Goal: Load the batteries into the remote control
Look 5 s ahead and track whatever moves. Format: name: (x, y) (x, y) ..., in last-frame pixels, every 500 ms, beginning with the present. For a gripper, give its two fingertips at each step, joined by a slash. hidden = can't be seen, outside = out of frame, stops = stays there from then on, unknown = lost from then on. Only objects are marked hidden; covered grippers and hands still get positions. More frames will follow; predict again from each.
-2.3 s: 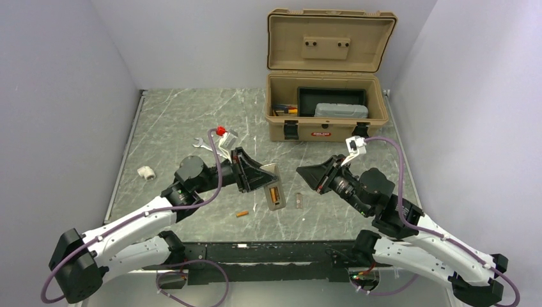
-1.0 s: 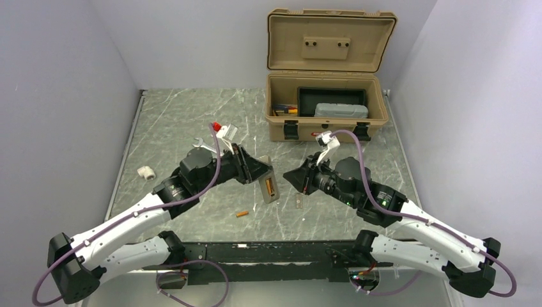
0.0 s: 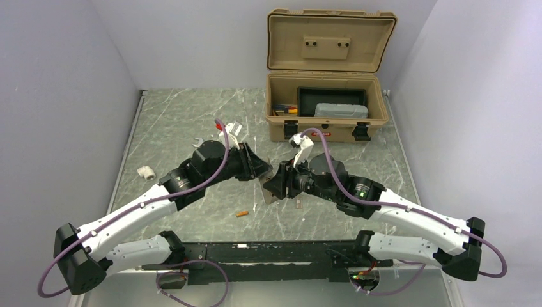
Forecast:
grey remote control: (267, 181) (267, 181) (266, 181) (265, 181) (263, 181) (262, 181) (261, 184) (230, 179) (213, 179) (209, 182) (205, 185)
orange battery: hidden hidden hidden hidden hidden hidden hidden (235, 183) (219, 183) (213, 185) (209, 188)
robot's left gripper: (267, 167)/(271, 166) (267, 166)/(271, 166) (267, 167)/(271, 166) (266, 167)/(270, 167) (265, 168)/(269, 167) (261, 168)/(266, 167) (262, 170)/(266, 169) (225, 163)/(229, 161) (209, 166)/(212, 164) (204, 170)/(209, 168) (201, 173)/(205, 170)
robot's right gripper: (264, 184)/(272, 179) (263, 185)/(272, 181) (264, 185)/(268, 183) (262, 186)/(269, 183) (258, 187)/(266, 183) (258, 185)/(263, 183) (258, 182)/(273, 173) (274, 184)/(286, 179) (255, 213)/(262, 205) (240, 222)/(238, 208) (240, 221)/(238, 211)

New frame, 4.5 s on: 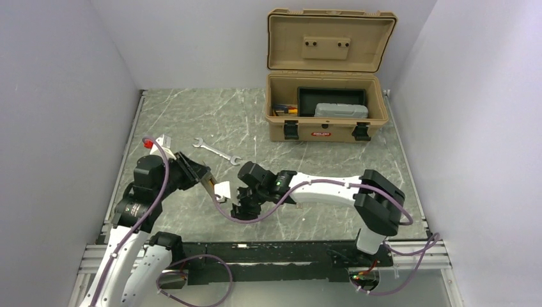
grey remote control: (208, 182) (205, 186) (202, 188) (202, 188) (208, 187) (223, 177) (238, 170) (244, 169) (245, 168) (247, 168) (252, 173)
orange battery: hidden hidden hidden hidden (250, 204) (256, 201) (267, 201) (276, 187) (286, 157) (296, 138) (297, 157)
orange battery: (213, 185) (209, 188) (206, 192) (206, 193) (213, 190) (227, 183) (240, 178) (246, 178) (247, 177) (248, 177) (253, 181)
robot's left gripper: (204, 170)/(208, 168) (201, 173)/(205, 171) (199, 179)/(203, 176) (198, 179)/(202, 176) (200, 180)/(204, 177) (219, 162)/(221, 161) (239, 154)/(241, 156) (248, 156)/(249, 158) (248, 153)/(249, 156) (248, 152)/(249, 154) (253, 156)/(255, 157)
robot's right gripper: (239, 222)/(238, 208) (240, 221)/(238, 211) (241, 219)/(239, 211) (240, 217)/(239, 214) (251, 218)/(251, 217) (258, 200)/(258, 199) (269, 202)/(268, 201) (274, 204)/(273, 203) (286, 148)/(286, 148) (301, 132)/(301, 132) (297, 143)/(298, 143)

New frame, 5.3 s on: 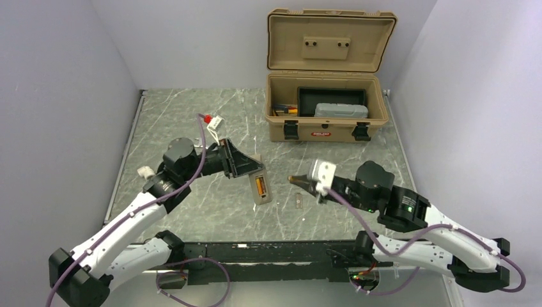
grey remote control: (258, 180) (268, 198) (268, 207) (269, 208) (270, 211) (274, 215) (274, 215) (276, 214) (279, 208) (282, 199) (281, 193)
orange battery: (291, 179) (289, 206) (281, 212) (275, 208) hidden hidden hidden hidden hidden (286, 202) (285, 197)
orange battery: (259, 187) (267, 204) (266, 212) (268, 213) (270, 216) (273, 220) (274, 220) hidden hidden (282, 204) (281, 198)
robot's left gripper: (262, 164)/(264, 165) (274, 185)/(276, 184) (276, 194)/(278, 193) (274, 195)/(276, 193) (278, 198)/(279, 197) (280, 203)/(282, 201) (281, 203)/(283, 202) (282, 203)/(284, 202) (283, 198)/(285, 197) (289, 185)/(290, 183) (283, 177)/(284, 175)
robot's right gripper: (291, 178)/(291, 177) (289, 206)/(289, 205) (282, 212)/(281, 212) (276, 209)/(276, 209) (278, 219)/(277, 219) (278, 221)/(277, 221) (280, 224)/(277, 223) (280, 226)/(276, 225) (269, 216)/(268, 210) (273, 180)/(279, 170) (284, 168)/(289, 164)

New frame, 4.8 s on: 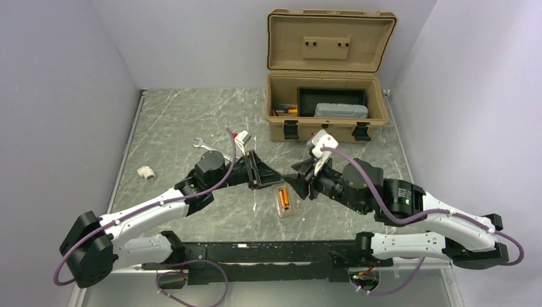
robot's right gripper: (283, 175)/(291, 166) (287, 176)/(292, 170) (278, 184)/(281, 173) (278, 183)/(278, 175) (287, 194)/(285, 184) (285, 190)/(284, 179) (282, 189)/(281, 181) (281, 189)/(280, 181) (281, 191)/(280, 183) (281, 192)/(280, 185) (283, 194)/(282, 187)

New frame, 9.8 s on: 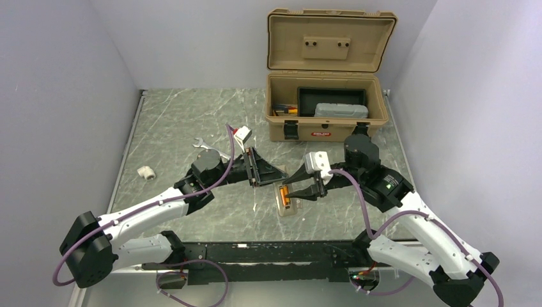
robot's right gripper: (285, 195)/(283, 184) (284, 191)/(283, 181) (284, 192)/(283, 185) (285, 193)/(284, 186) (285, 194)/(284, 188) (285, 195)/(284, 189) (286, 195)/(285, 191) (286, 196)/(285, 193) stops

